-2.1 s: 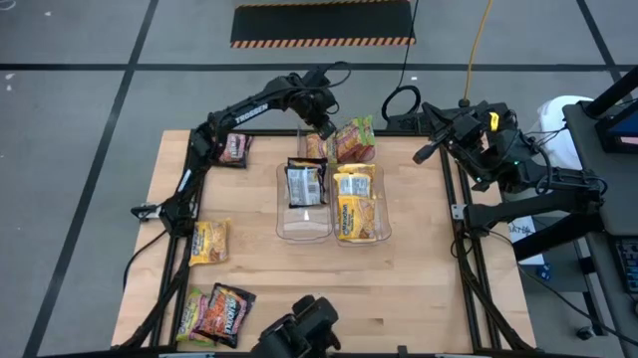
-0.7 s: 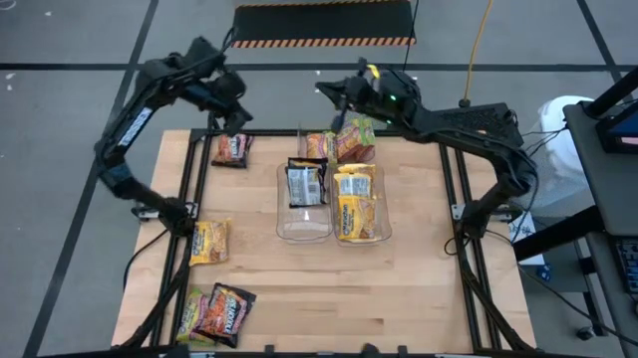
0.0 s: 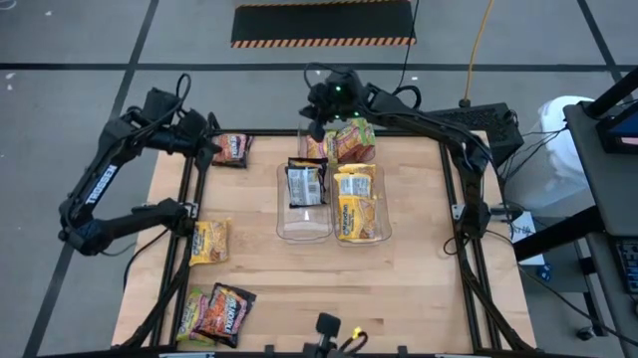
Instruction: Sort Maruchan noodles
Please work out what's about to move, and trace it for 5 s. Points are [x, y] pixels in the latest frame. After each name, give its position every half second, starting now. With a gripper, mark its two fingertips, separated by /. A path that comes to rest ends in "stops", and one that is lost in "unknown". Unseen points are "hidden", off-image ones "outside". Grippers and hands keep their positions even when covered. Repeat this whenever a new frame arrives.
green and pink noodle packet: [322, 146] [322, 146] [322, 146] [323, 146] [325, 146] [325, 146] [325, 146] [324, 147] [324, 147] [327, 144] [336, 141]
robot's right gripper: [300, 113]/[300, 113] [321, 126]/[321, 126] [325, 136]/[325, 136] [325, 136]/[327, 135] [329, 143]/[333, 140] [334, 142]/[337, 138] [332, 140]/[335, 136] [331, 145]/[335, 141] [332, 142]/[332, 142] [331, 136]/[331, 136] [338, 130]/[338, 130]

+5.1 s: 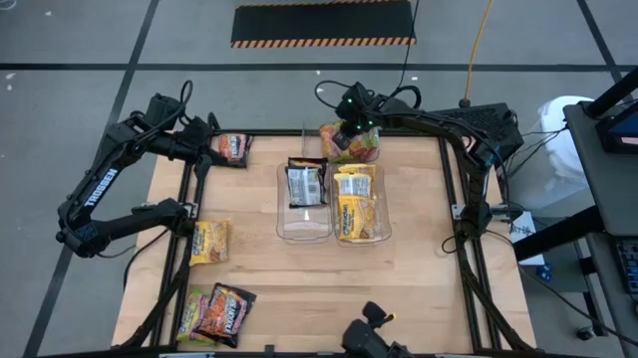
robot's left gripper: [226, 160]/[226, 160] [226, 160]/[226, 160] [233, 139]/[233, 139] [289, 146]/[289, 146] [330, 139]/[330, 139] [327, 142]/[327, 142] [334, 139]/[334, 139] [333, 136]/[333, 136] [333, 138]/[333, 139] [333, 130]/[333, 130] [323, 135]/[323, 135]
robot's right gripper: [339, 130]/[339, 130] [348, 138]/[348, 138] [351, 134]/[351, 134] [352, 134]/[352, 134] [352, 134]/[352, 134] [352, 134]/[352, 134] [352, 134]/[352, 134] [351, 135]/[351, 135] [345, 136]/[345, 136] [344, 139]/[344, 139] [349, 133]/[349, 133]

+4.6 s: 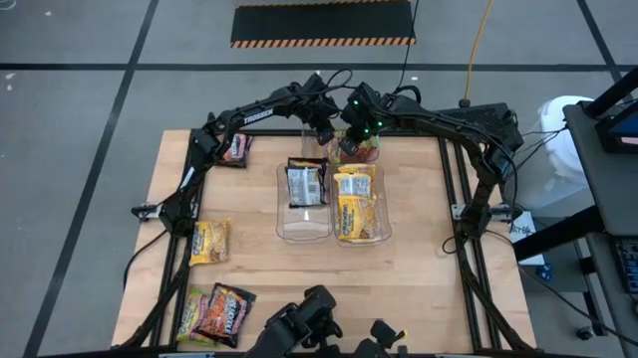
green and pink noodle packet: [343, 145] [336, 146] [330, 146] stops
robot's left gripper: [333, 130]/[333, 130] [315, 135]/[315, 136] [291, 133]/[291, 134] [264, 113]/[264, 113] [221, 158]/[221, 158] [184, 176]/[184, 177] [174, 190]/[174, 190] [179, 222]/[179, 222] [178, 221]/[178, 221] [185, 206]/[185, 206] [201, 211]/[201, 211]
robot's right gripper: [344, 139]/[344, 139] [350, 132]/[350, 132] [358, 125]/[358, 125] [371, 126]/[371, 126] [362, 150]/[362, 150] [302, 181]/[302, 181] [270, 228]/[270, 228] [280, 246]/[280, 246] [281, 241]/[281, 241] [282, 234]/[282, 234] [290, 224]/[290, 224]

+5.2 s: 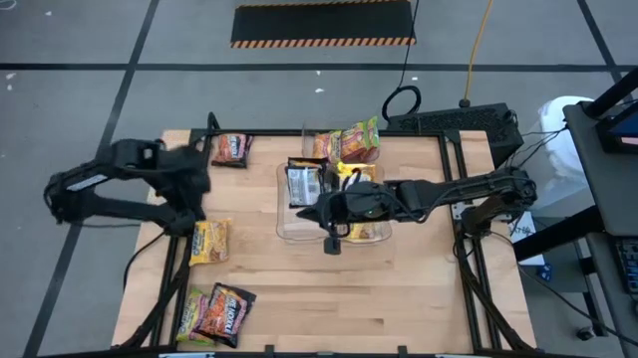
robot's left gripper: [205, 219]/[205, 219] [216, 251]/[216, 251] [210, 270]/[210, 270] [199, 277]/[200, 278] [201, 282]/[204, 287] [207, 294]/[212, 298] [215, 296]/[220, 299] [227, 295]/[231, 298] [229, 294]/[233, 297] [226, 288]/[230, 291] [226, 289]/[231, 292]
robot's right gripper: [297, 215]/[297, 215] [317, 201]/[317, 201] [324, 202]/[324, 202] [324, 201]/[324, 201] [322, 201]/[322, 201] [322, 200]/[322, 200] [322, 208]/[322, 208] stops

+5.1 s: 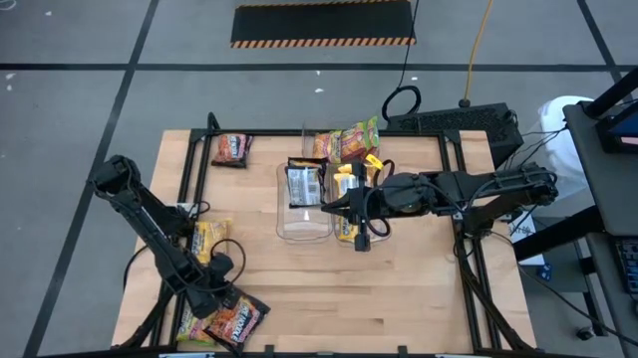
black and orange noodle packet: [236, 320] [236, 321] [242, 326] [244, 327] [245, 329] stops
robot's left gripper: [228, 291]/[232, 294] [229, 293]/[233, 296] [233, 301]/[237, 303] [235, 303]/[238, 306] [239, 307]/[243, 310] [247, 304]/[251, 307] [249, 302]/[252, 305] [246, 302]/[249, 306] [246, 302]/[249, 306] [246, 303]/[249, 307] [248, 310]/[251, 313]

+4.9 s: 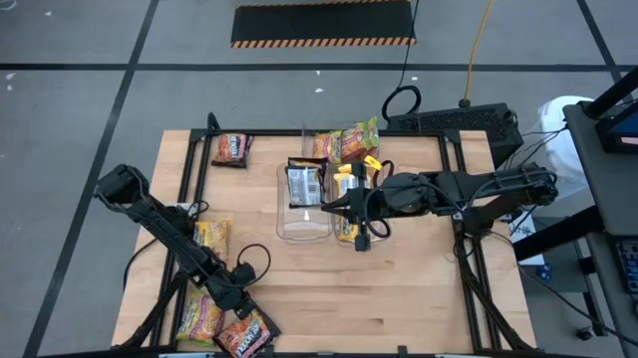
black and orange noodle packet: [247, 333] [246, 337] [249, 331] [266, 307] [288, 271] [298, 239] [307, 208] [318, 197] [316, 196] [313, 203] [308, 202]
robot's left gripper: [247, 305]/[250, 308] [249, 312]/[251, 315] [254, 308]/[254, 308] [271, 287]/[271, 287] [291, 267]/[291, 267] [308, 225]/[308, 225] [309, 191]/[309, 191] [312, 188]/[312, 188] [316, 181]/[316, 181] [302, 186]/[302, 186] [299, 183]/[299, 183]
robot's right gripper: [322, 208]/[322, 208] [322, 207]/[322, 207] [322, 207]/[322, 207] [336, 185]/[336, 185] [355, 171]/[355, 171] stops

